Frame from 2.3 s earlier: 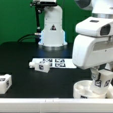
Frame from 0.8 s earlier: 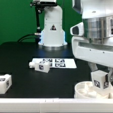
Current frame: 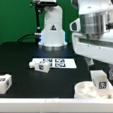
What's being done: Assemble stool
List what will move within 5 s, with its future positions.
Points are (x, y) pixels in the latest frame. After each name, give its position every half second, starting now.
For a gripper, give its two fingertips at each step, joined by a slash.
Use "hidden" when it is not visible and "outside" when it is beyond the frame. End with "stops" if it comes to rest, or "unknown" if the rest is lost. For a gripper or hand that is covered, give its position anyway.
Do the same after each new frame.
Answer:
white tagged stool leg: (100, 84) (101, 84) (101, 84) (101, 84) (100, 84) (98, 84) (93, 85) stops
gripper: (94, 72)/(109, 78) (91, 69)/outside (92, 73)/outside (99, 77)/(110, 70) (106, 80)/(103, 71) (107, 82)/(102, 77) (103, 80)/(103, 80) (100, 73)/(100, 73) (95, 75)/(100, 70) (88, 75)/(101, 68) (85, 84)/(102, 77)

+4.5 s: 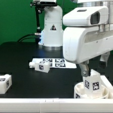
white tagged stool leg: (93, 84) (93, 84) (94, 84) (95, 84) (97, 84) (98, 85) (101, 85) (103, 85) (104, 84) stops
gripper: (88, 75)/(101, 68) (85, 84)/(102, 77) (87, 85)/(99, 81) (90, 84)/(102, 83) (90, 83)/(103, 84) (93, 82)/(102, 85) (102, 81)/(103, 86) (107, 81)/(104, 86) (110, 80)/(106, 86) (109, 67)/outside (104, 68)/outside

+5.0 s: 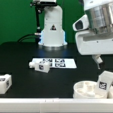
white tagged stool leg: (104, 84) (104, 84) (104, 84) (104, 84) (104, 84) (104, 84) (104, 84) (102, 84) (97, 85) (91, 85) (85, 85)
gripper: (104, 68)/outside (103, 69)/outside (97, 73)/outside (98, 73)/outside (97, 76)/outside (101, 80)/outside (100, 85)/(112, 78) (99, 84)/(108, 81) (90, 84)/(102, 83) (86, 83)/(98, 84) (80, 83)/(89, 86)

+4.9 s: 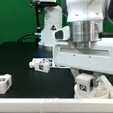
white tagged stool leg: (85, 85) (82, 85) stops
gripper: (80, 83)/(91, 86) (78, 81)/(85, 85) (73, 72)/(87, 77) (69, 68)/(84, 72) (57, 59)/(72, 61) (47, 62)/(65, 63) (40, 63)/(58, 65) (39, 62)/(58, 62) (37, 63)/(57, 63) (39, 62)/(59, 60) (42, 63)/(61, 59)

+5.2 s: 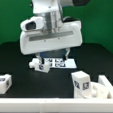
white tagged stool leg: (40, 66) (40, 66) (40, 66) (40, 66) (40, 66) (41, 66) (42, 66) (45, 68) (47, 69) (46, 69) (46, 69)
gripper: (44, 64)/(63, 60) (43, 64)/(59, 59) (38, 64)/(53, 60) (36, 66)/(48, 62) (40, 65)/(52, 60) (35, 69)/(47, 65) (38, 68)/(44, 66) (44, 70)/(51, 69) (43, 70)/(51, 69) (42, 70)/(50, 70) (37, 67)/(54, 64)

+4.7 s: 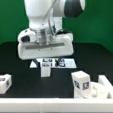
white tagged stool leg: (46, 69) (46, 69) (46, 69) (46, 69) (46, 69) (48, 64) (54, 55) (67, 48) (80, 51) (92, 54) (100, 64)
gripper: (42, 68)/(55, 66) (38, 65)/(54, 62) (35, 67)/(52, 67) (39, 67)/(55, 69) (37, 69)/(53, 70) (41, 69)/(49, 70) (48, 55)/(57, 55) (62, 48)/(72, 48) (67, 48)/(78, 48) (85, 49)/(97, 48) (96, 62)/(108, 60)

